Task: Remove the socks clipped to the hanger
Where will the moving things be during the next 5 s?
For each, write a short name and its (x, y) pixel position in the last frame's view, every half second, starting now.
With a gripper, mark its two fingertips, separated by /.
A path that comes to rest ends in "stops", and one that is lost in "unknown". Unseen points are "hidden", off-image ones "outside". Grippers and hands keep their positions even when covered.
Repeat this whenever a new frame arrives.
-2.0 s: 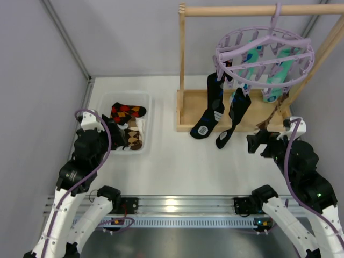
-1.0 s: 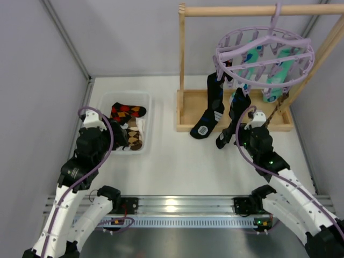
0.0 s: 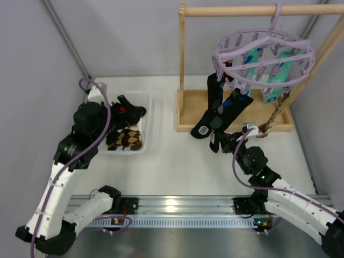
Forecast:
black sock with blue marks: (228, 114) (219, 124) (215, 125) (211, 123) (208, 127) (198, 143) (198, 150) (191, 147) (132, 112) (123, 127) (121, 128)
brown striped sock: (273, 117) (269, 114) (262, 115) (264, 116) (259, 116) (262, 116) (265, 115) (279, 114) (273, 112) (271, 116) (268, 114)
black sock with grey stripes: (211, 109) (211, 108) (209, 106) (208, 105) (207, 104) (205, 105) (206, 106) (212, 109) stops
red argyle sock: (224, 75) (224, 74) (225, 72) (225, 71) (224, 71) (224, 71) (222, 74) (217, 80) (223, 77) (224, 74) (226, 72)
teal patterned sock: (279, 75) (279, 75) (282, 80) (283, 81) (283, 81) (282, 82) (280, 81) stops
robot's left gripper: (124, 114)/(142, 110) (190, 101)/(215, 108) (218, 81)/(242, 92) (217, 78)/(235, 87) (221, 80)/(234, 86) (227, 80)/(232, 83) (195, 90)/(217, 99) (110, 112)/(133, 107) (74, 125)/(96, 113) (78, 127)/(101, 116) (101, 122)/(124, 118)
robot's right gripper: (219, 132)/(220, 132) (203, 147)/(204, 147) (195, 144)/(196, 144) (192, 144)/(192, 144) (190, 144)/(191, 144) (190, 148)/(191, 148) (203, 148)/(203, 148) (190, 138)/(190, 138) (130, 109)/(130, 108) (124, 117)/(135, 105) (187, 126)/(204, 116)

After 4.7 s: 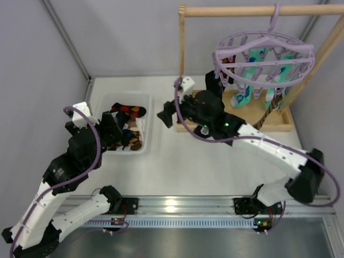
brown striped sock: (267, 114) (269, 114) (270, 114) (270, 114) (268, 115) (259, 116) (238, 117) (235, 117) (233, 118) (231, 118) (229, 117)
black sock with grey stripes: (212, 108) (212, 108) (212, 108) (212, 108) (212, 108) (211, 106) (209, 100) (209, 97) stops
red argyle sock: (226, 72) (226, 73) (226, 73) (226, 73) (226, 73) (227, 71) (233, 65) (238, 64) (239, 64) (240, 64) (242, 63)
teal patterned sock: (248, 77) (248, 77) (248, 77) (248, 77) (248, 77) (248, 76) (254, 73) (261, 75) stops
teal patterned sock: (278, 81) (278, 81) (278, 81) (278, 81) (278, 81) (279, 82) (280, 88) (281, 95) stops
robot's left gripper: (92, 124)/(115, 118) (115, 121)/(138, 121) (141, 127)/(160, 129) (145, 127)/(163, 130) (145, 128)/(163, 131) (154, 96)/(175, 99) (226, 82)/(251, 92) (233, 84)/(257, 96) (237, 85)/(257, 95) (236, 89)/(253, 97) (235, 87)/(252, 94)
robot's right gripper: (158, 114)/(173, 103) (203, 141)/(221, 134) (238, 135)/(258, 139) (250, 128)/(271, 133) (259, 123)/(264, 124) (249, 123)/(250, 123) (227, 128)/(228, 128) (225, 128)/(225, 128) (223, 129)/(223, 129) (219, 130)/(220, 130) (218, 130)/(218, 130)

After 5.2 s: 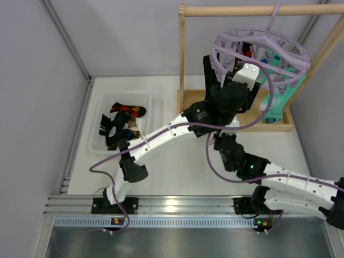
brown striped sock: (229, 117) (228, 116) (228, 129) (219, 146) (205, 151) (172, 137) (127, 119) (118, 115) stops
red argyle sock: (242, 63) (244, 62) (243, 62) (240, 66) (237, 70) stops
teal patterned sock: (263, 75) (263, 76) (263, 75) (261, 77) (259, 79) stops
robot's left gripper: (236, 85)/(250, 91) (239, 84)/(244, 86) (239, 88)/(245, 91) (228, 86)/(251, 95) (175, 99)/(199, 105) (97, 108)/(120, 100) (76, 133)/(98, 121) (127, 128)/(144, 124) (189, 115)/(204, 120) (196, 108)/(211, 113) (201, 111)/(208, 114)
robot's right gripper: (217, 130)/(218, 130) (216, 131)/(217, 131) (218, 139)/(219, 139) (212, 149)/(213, 148) (206, 151)/(207, 150) (157, 127)/(157, 126) (120, 122)/(129, 112) (167, 126)/(182, 113) (225, 141)/(241, 128) (230, 154)/(242, 136) (227, 158)/(238, 139)

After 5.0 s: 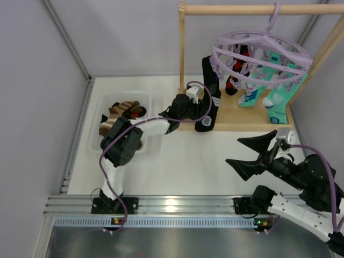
black sock with grey stripes: (210, 96) (212, 100) (219, 111) (237, 120) (247, 124) (248, 125) (248, 125) (249, 126) (232, 142) (195, 134) (152, 117)
red argyle sock: (237, 71) (237, 71) (232, 75) (213, 93) (213, 98) (217, 93) (211, 90) (211, 94) (214, 96) stops
purple round clip hanger: (262, 58) (262, 58) (265, 59) (267, 58) stops
teal patterned sock: (258, 81) (258, 81) (253, 80) (240, 76) (233, 75) (233, 75) (234, 75) (234, 75) (234, 76) stops
teal patterned sock: (282, 96) (282, 95) (279, 91) (263, 75) (255, 68) (260, 68) (262, 69) (261, 69) (261, 70) (260, 71) (260, 72)
robot's left gripper: (202, 112)/(208, 113) (207, 120)/(207, 120) (220, 146)/(220, 146) (238, 156)/(238, 156) (244, 158)/(244, 158) (245, 160)/(245, 160) (246, 161)/(246, 161) (247, 163)/(247, 163) (227, 163)/(227, 163) (187, 135)/(187, 135) (137, 104)/(137, 104)
robot's right gripper: (227, 158)/(238, 139) (231, 148)/(246, 134) (236, 131)/(254, 124) (241, 106)/(263, 105) (248, 92)/(266, 92) (248, 92)/(263, 92) (246, 90)/(258, 91) (252, 87)/(260, 88) (254, 86)/(261, 87) (247, 97)/(269, 99) (247, 108)/(273, 111)

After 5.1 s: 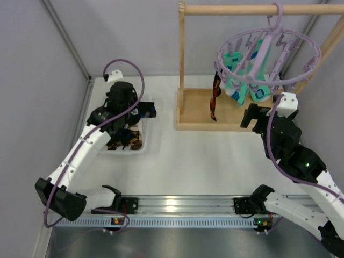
black sock with grey stripes: (140, 112) (126, 112) (128, 123) stops
robot's left gripper: (127, 101)/(127, 101) (120, 105)/(120, 105) (131, 122)/(132, 121) (115, 109)/(133, 100) (186, 112)/(203, 118) (208, 102)/(219, 106) (213, 103)/(213, 103) (207, 103)/(214, 106) (202, 102)/(212, 105) (212, 101)/(212, 101) (210, 108)/(210, 108)
robot's right gripper: (246, 110)/(272, 112) (243, 112)/(269, 114) (236, 119)/(260, 119) (242, 121)/(266, 120) (244, 129)/(265, 125) (238, 137)/(256, 128) (241, 136)/(259, 127) (242, 136)/(261, 128) (241, 136)/(260, 127) (234, 136)/(253, 127) (241, 133)/(260, 126)

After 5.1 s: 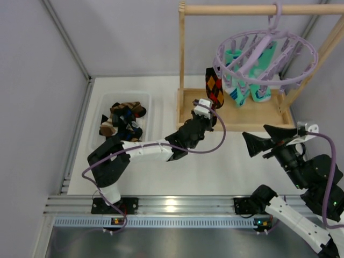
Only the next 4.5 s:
red argyle sock: (214, 92) (242, 121) (256, 128) (256, 129) (256, 130) (256, 132) (252, 148) (227, 159) (170, 122) (141, 114)
purple round clip hanger: (267, 58) (276, 57) (263, 51) (265, 52) (265, 52) (265, 52) (266, 52) stops
teal patterned sock: (236, 78) (232, 89) (223, 101) (222, 103) (222, 103) (222, 103) (223, 103) (226, 104) stops
teal patterned sock: (261, 73) (249, 76) (213, 79) (206, 81) stops
robot's left gripper: (214, 112)/(214, 112) (243, 156)/(243, 156) (249, 153)/(249, 153) (251, 155)/(251, 155) (252, 155)/(252, 156) (252, 156)/(252, 156) (251, 159)/(251, 159) (213, 145)/(214, 145) (153, 109)/(153, 109) (112, 107)/(112, 107)
robot's right gripper: (244, 131)/(265, 124) (246, 112)/(271, 109) (249, 100)/(276, 99) (254, 95)/(276, 95) (252, 96)/(271, 94) (257, 92)/(272, 91) (260, 90)/(266, 90) (260, 96)/(282, 98) (265, 109)/(292, 114) (262, 114)/(289, 118)

